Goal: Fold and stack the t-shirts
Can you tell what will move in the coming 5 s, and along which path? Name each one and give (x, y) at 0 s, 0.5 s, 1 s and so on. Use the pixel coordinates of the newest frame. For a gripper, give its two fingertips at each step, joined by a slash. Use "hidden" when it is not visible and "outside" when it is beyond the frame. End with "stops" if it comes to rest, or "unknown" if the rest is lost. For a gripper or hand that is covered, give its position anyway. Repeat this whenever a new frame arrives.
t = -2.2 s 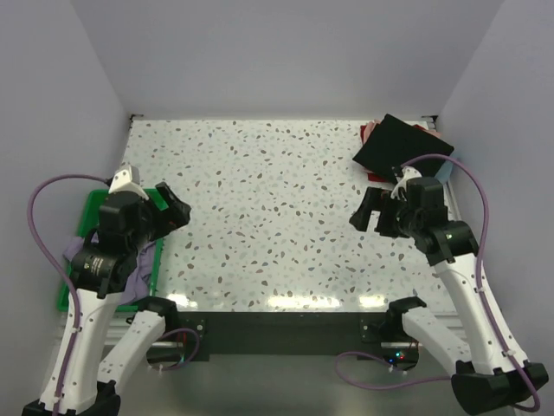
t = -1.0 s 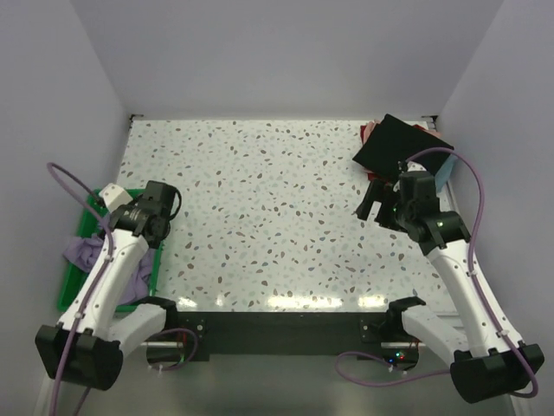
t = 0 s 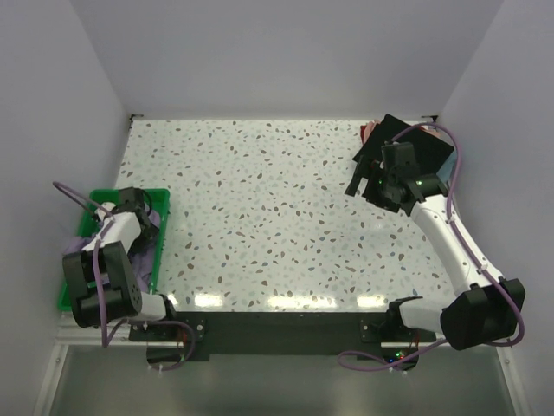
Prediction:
purple t-shirt: (119, 253) (122, 210) (142, 145) (222, 165) (280, 199) (281, 200) (281, 200) (281, 200) (281, 200) (281, 200) (276, 196)
robot's left gripper: (126, 264)/(145, 242) (126, 231)/(127, 229) (120, 120)/(121, 119) (208, 72)/(211, 70) (186, 221)/(214, 210) (189, 201)/(213, 190) (206, 177)/(227, 168) (219, 174)/(232, 170) (221, 174)/(232, 171) (229, 174)/(230, 174) (201, 149)/(201, 149)
robot's right gripper: (347, 191)/(375, 202) (345, 188)/(372, 200) (342, 186)/(368, 199) (345, 186)/(371, 200) (347, 207)/(373, 219) (348, 213)/(373, 226) (352, 222)/(377, 236) (353, 222)/(378, 238) (354, 221)/(377, 238) (358, 224)/(381, 242) (353, 225)/(376, 241)

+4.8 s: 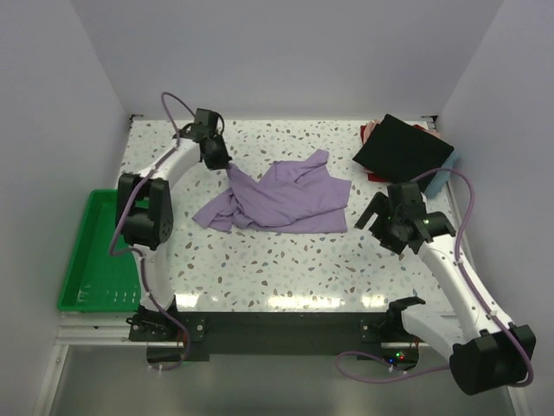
purple t-shirt: (281, 199) (264, 190) (264, 190) (264, 190) (261, 195) (261, 206) (296, 215) (305, 218) stops
robot's left gripper: (228, 165)/(228, 165) (181, 178)/(181, 178) (184, 196)/(184, 196) (184, 195)/(184, 195) (178, 172)/(178, 172) (153, 144)/(153, 144) (212, 158)/(225, 146) (197, 202)/(214, 196) (204, 241)/(213, 239) (208, 239)/(217, 238) (215, 235)/(218, 234)
robot's right gripper: (357, 225)/(380, 242) (340, 205)/(361, 217) (323, 200)/(341, 208) (322, 217)/(335, 221) (333, 221)/(333, 221) (383, 178)/(383, 178) (398, 196)/(402, 198) (379, 213)/(392, 222) (374, 223)/(386, 232) stops

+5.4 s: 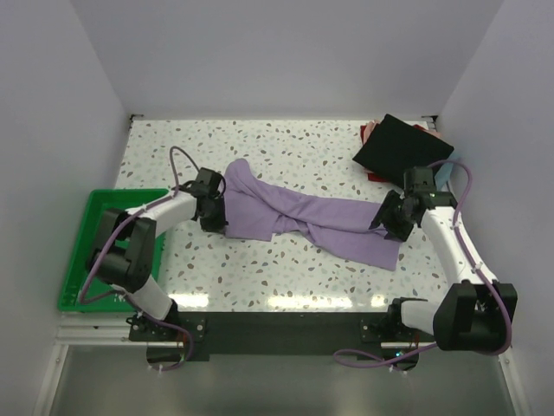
purple t-shirt: (306, 218) (280, 214) (272, 213) (272, 213) (280, 204) (255, 169) (273, 207) (281, 212) stops
robot's left gripper: (224, 230)/(224, 230) (175, 172)/(175, 172) (180, 181)/(180, 181) (181, 189)/(181, 189) (169, 133)/(169, 133) (115, 92)/(115, 92) (153, 148)/(153, 148) (170, 185)/(170, 185) (173, 190)/(173, 190) stops
robot's right gripper: (370, 227)/(384, 236) (370, 237)/(383, 246) (367, 233)/(377, 240) (353, 228)/(361, 233) (363, 178)/(363, 178) (389, 153)/(389, 153) (377, 197)/(385, 202) (353, 235)/(363, 240) (352, 242)/(358, 244) (347, 234)/(353, 237) (345, 237)/(347, 237)

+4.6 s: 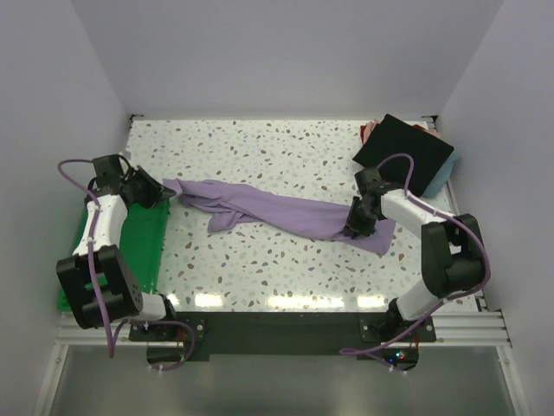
purple t-shirt: (281, 212) (282, 213) (285, 215) (286, 216) (286, 216) (286, 216) (287, 215) (279, 190) (262, 151) (243, 121) (261, 174)
robot's left gripper: (174, 192)/(174, 192) (174, 194)/(174, 194) (175, 198)/(175, 198) (177, 202)/(177, 202) (177, 202)/(177, 202) (177, 202)/(177, 202) (178, 203)/(178, 203) (183, 139)/(183, 139) (147, 32)/(147, 32) outside outside
robot's right gripper: (345, 234)/(352, 236) (346, 237)/(347, 238) (354, 244)/(356, 245) (354, 263)/(360, 265) (343, 261)/(350, 263) (344, 259)/(347, 260) (339, 250)/(339, 250) (329, 160)/(329, 160) (356, 93)/(356, 93) (472, 72)/(472, 72) (436, 81)/(436, 81)

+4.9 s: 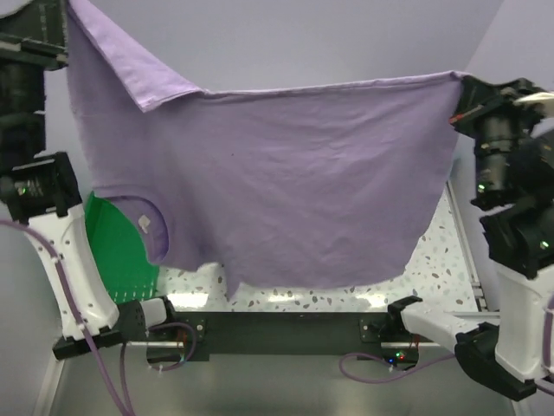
purple t-shirt: (255, 173) (286, 179) (301, 131) (306, 140) (277, 214) (279, 262) (282, 258) (282, 254) (280, 237) (279, 220) (278, 211)
robot's left gripper: outside (196, 78)/(196, 78) (174, 37)/(174, 37) outside (131, 13)/(131, 13) (225, 144)/(238, 133) (208, 164)/(230, 156) (210, 225)/(231, 215) (214, 206)/(235, 197) (220, 171)/(240, 164) (225, 160)/(247, 155)
robot's right gripper: (465, 73)/(465, 73) (394, 115)/(394, 115) (419, 91)/(419, 91) (541, 79)/(541, 79) (486, 84)/(486, 84) (384, 166)/(401, 174) (350, 180)/(369, 187) (339, 225)/(357, 234) (337, 218)/(353, 228) (339, 194)/(355, 204) (340, 187)/(356, 196)

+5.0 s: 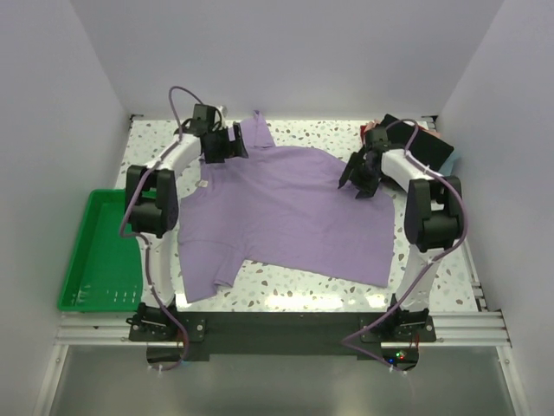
purple t-shirt: (278, 211) (278, 211) (280, 207) (290, 196) (295, 191) stops
robot's left gripper: (225, 160)/(247, 155) (211, 194)/(235, 188) (212, 199)/(236, 193) (223, 177)/(246, 172) (227, 173)/(251, 170) (195, 207)/(211, 205) (189, 240)/(198, 238) (192, 241)/(199, 239) (195, 238)/(195, 238) (188, 240)/(188, 240) (187, 240)/(187, 240)
robot's right gripper: (340, 187)/(356, 196) (337, 194)/(353, 203) (336, 211)/(352, 220) (346, 197)/(361, 207) (352, 193)/(367, 203) (356, 186)/(370, 196) (359, 195)/(374, 206) (361, 200)/(377, 210) (364, 208)/(380, 219) (377, 251)/(390, 259) (381, 264)/(390, 269)

